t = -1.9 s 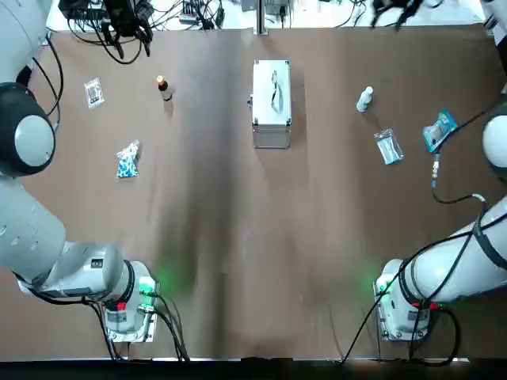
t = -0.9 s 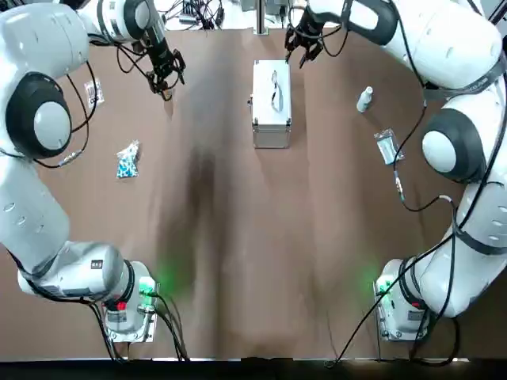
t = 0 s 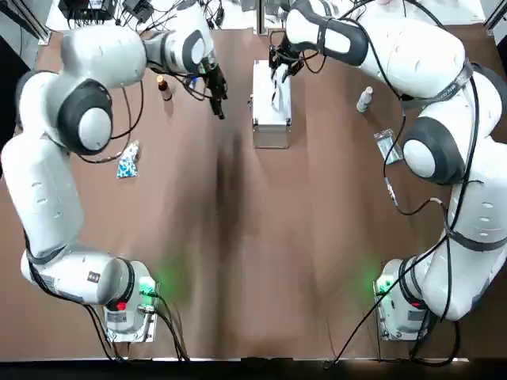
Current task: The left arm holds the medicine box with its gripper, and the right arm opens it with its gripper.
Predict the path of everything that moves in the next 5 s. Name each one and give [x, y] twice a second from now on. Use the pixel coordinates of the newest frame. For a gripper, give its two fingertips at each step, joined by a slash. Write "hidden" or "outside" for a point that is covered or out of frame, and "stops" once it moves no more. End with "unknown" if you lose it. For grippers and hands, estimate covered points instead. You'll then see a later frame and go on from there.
left gripper: [222, 119]/[225, 100] [240, 115]/[240, 98] [250, 116]/[250, 101] [250, 110]/[251, 101] stops
right gripper: [272, 78]/[283, 82] [270, 82]/[280, 86] [269, 85]/[277, 88] [270, 87]/[277, 89] [271, 87]/[276, 89] [272, 87]/[276, 89] [279, 83]/[282, 85] [286, 79]/[289, 81] [292, 77]/[295, 79] [304, 78]/[307, 79] [306, 78]/[310, 80]

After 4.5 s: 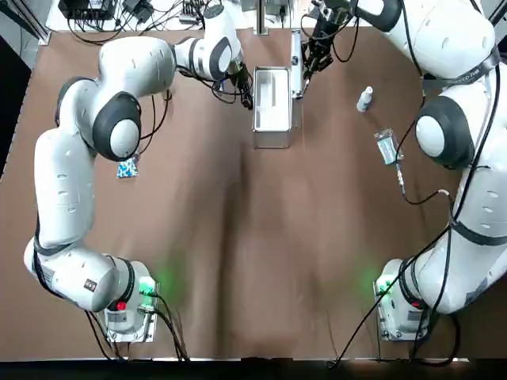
left gripper: [251, 109]/[252, 102] [251, 109]/[252, 102] [251, 109]/[252, 102] [250, 109]/[251, 100] [248, 109]/[249, 97] [246, 109]/[247, 93] [222, 88]/[229, 68] [179, 69]/[195, 50] outside outside outside
right gripper: [305, 78]/[308, 79] [306, 78]/[310, 80] [309, 78]/[319, 84] [329, 71]/[343, 79] [360, 59]/[376, 67] [391, 48]/[410, 55] [423, 22]/[446, 25] outside outside outside outside

